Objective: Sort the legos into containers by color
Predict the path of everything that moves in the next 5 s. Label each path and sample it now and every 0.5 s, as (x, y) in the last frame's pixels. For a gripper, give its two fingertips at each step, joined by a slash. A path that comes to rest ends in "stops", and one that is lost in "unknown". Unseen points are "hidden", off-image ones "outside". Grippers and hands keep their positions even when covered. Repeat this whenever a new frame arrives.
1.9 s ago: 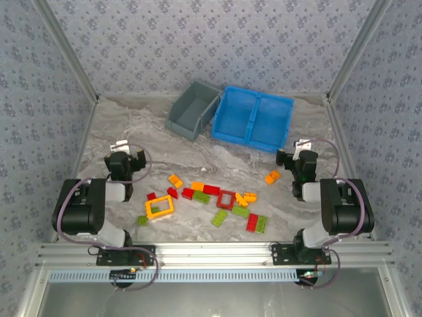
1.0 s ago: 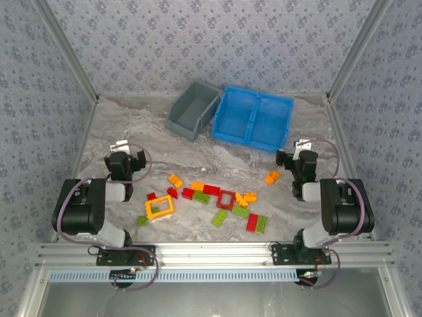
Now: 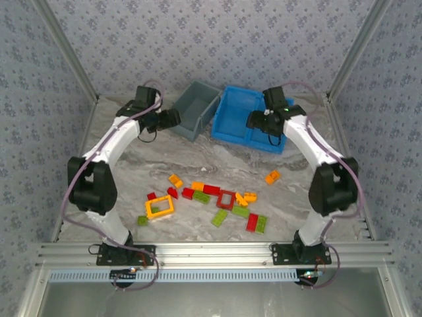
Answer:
gray plastic bin: (193, 110) (193, 110) (194, 111) (193, 114) (186, 121) (182, 126) (180, 129) stops
blue two-compartment bin: (253, 119) (253, 119) (255, 121) (251, 122) (243, 123) (239, 126) (237, 128) stops
robot's left gripper: (161, 125)/(176, 120) (173, 124)/(185, 119) (183, 120)/(192, 117) (193, 123)/(200, 121) (193, 137)/(199, 135) (187, 148)/(193, 146) (181, 145)/(190, 142) (164, 146)/(175, 142) (157, 207)/(166, 206) (165, 208)/(172, 206) (167, 205)/(174, 202)
robot's right gripper: (252, 123)/(269, 129) (247, 122)/(256, 125) (252, 127)/(257, 129) (248, 128)/(252, 129) (239, 129)/(244, 129) (232, 136)/(237, 137) (228, 139)/(239, 140) (232, 127)/(245, 128) (213, 198)/(226, 191) (208, 201)/(222, 194) (207, 201)/(221, 194)

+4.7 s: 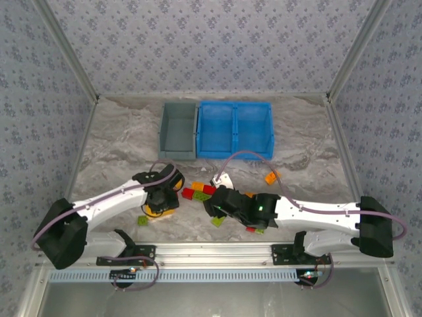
orange lego window frame: (160, 207) (160, 207) (160, 207) (158, 205) (179, 176) (208, 140) (217, 119) (215, 118) (216, 116) (217, 117) (217, 122)
robot's left gripper: (165, 208)/(173, 205) (168, 203)/(174, 201) (168, 201)/(173, 200) (169, 200)/(170, 200) (180, 173)/(181, 173) (223, 139)/(223, 139) (226, 116)/(226, 116) (225, 119)/(225, 119) (225, 114)/(225, 114) (226, 117)/(226, 117) (226, 120)/(226, 120)
robot's right gripper: (208, 201)/(221, 194) (207, 201)/(221, 195) (206, 202)/(219, 196) (203, 201)/(216, 195) (220, 179)/(234, 175) (246, 159)/(261, 160) (249, 153)/(263, 155) (233, 146)/(248, 145) (233, 144)/(248, 144) (229, 141)/(244, 140) (229, 141)/(244, 140)

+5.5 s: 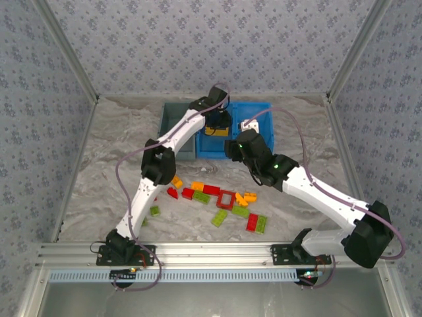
small green lego brick: (155, 211) (155, 211) (155, 211) hidden hidden hidden (176, 139) (177, 141) (179, 143) stops
robot's left gripper: (222, 124)/(227, 123) (209, 111)/(215, 110) (148, 200)/(159, 196) (149, 213)/(162, 209) (152, 213)/(159, 211) (167, 172)/(173, 170) (174, 142)/(180, 140) (173, 144)/(183, 142) (179, 148)/(191, 148) (169, 194)/(180, 195) (171, 200)/(181, 201)
robot's right gripper: (229, 142)/(245, 141) (232, 143)/(247, 141) (207, 182)/(220, 174) (186, 204)/(198, 195) (186, 203)/(199, 194) (195, 183)/(210, 175) (197, 165)/(212, 159) (209, 165)/(224, 162) (229, 191)/(239, 191) (218, 198)/(225, 200) (217, 195)/(223, 197)

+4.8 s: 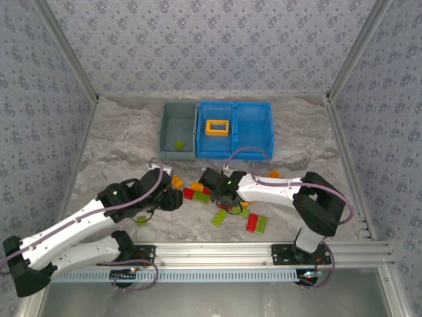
red lego window frame: (226, 200) (226, 199) (236, 172) (247, 145) (255, 127) stops
robot's left gripper: (168, 196)/(179, 197) (179, 204)/(189, 206) (183, 205)/(192, 206) (196, 190)/(205, 191) (229, 156)/(239, 157) (231, 150)/(241, 150) (217, 155)/(227, 155) (162, 191)/(175, 187) (132, 222)/(151, 214) (137, 226)/(150, 218) (140, 224)/(147, 221)
robot's right gripper: (218, 196)/(225, 198) (217, 196)/(222, 197) (221, 195)/(223, 195) (241, 156)/(243, 157) (249, 125)/(251, 126) (249, 125)/(252, 125) (247, 122)/(254, 123) (236, 125)/(249, 125) (189, 213)/(201, 203) (182, 210)/(194, 200) (182, 209)/(194, 200)

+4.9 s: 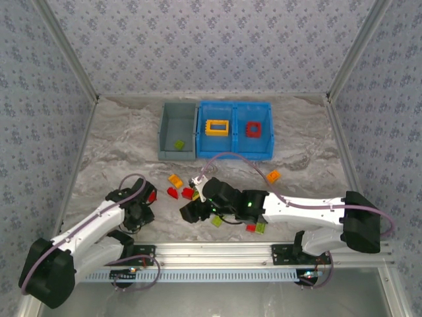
orange rounded lego brick: (272, 177) (272, 177) (272, 177) (272, 177) (272, 177) (272, 177) (273, 177) hidden (214, 146) stops
robot's left gripper: (140, 225)/(147, 220) (157, 187)/(163, 184) (176, 142)/(182, 140) (170, 144)/(178, 142) (174, 139)/(185, 138) (201, 166)/(216, 170) (209, 186)/(223, 192) (196, 180)/(210, 185) (177, 173)/(193, 175) (158, 184)/(173, 182) (151, 185)/(165, 180)
robot's right gripper: (182, 210)/(194, 200) (186, 189)/(200, 180) (188, 164)/(205, 157) (191, 163)/(208, 157) (212, 163)/(229, 160) (268, 171)/(286, 181) (265, 172)/(277, 181) (255, 169)/(261, 171) (210, 142)/(216, 142) (205, 142)/(217, 143) (206, 145)/(219, 144)

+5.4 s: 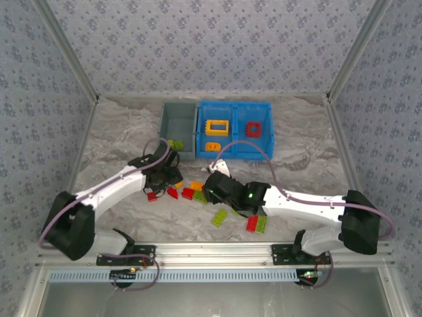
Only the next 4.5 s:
orange sloped lego brick: (175, 181) (174, 182) (173, 184) (199, 155) (218, 144) (222, 145) stops
robot's left gripper: (162, 186)/(176, 179) (167, 186)/(179, 179) (167, 185)/(174, 181) (199, 143)/(208, 141) (215, 139)/(222, 138) (215, 144)/(226, 142) (189, 133)/(201, 130) (115, 190)/(126, 183) (109, 195)/(120, 187) (112, 194)/(122, 186)
robot's right gripper: (207, 186)/(220, 181) (203, 190)/(216, 186) (200, 189)/(213, 184) (222, 162)/(236, 160) (229, 159)/(243, 157) (230, 158)/(245, 156) (208, 173)/(221, 168) (150, 203)/(163, 187) (150, 205)/(161, 188) (153, 196)/(161, 183)

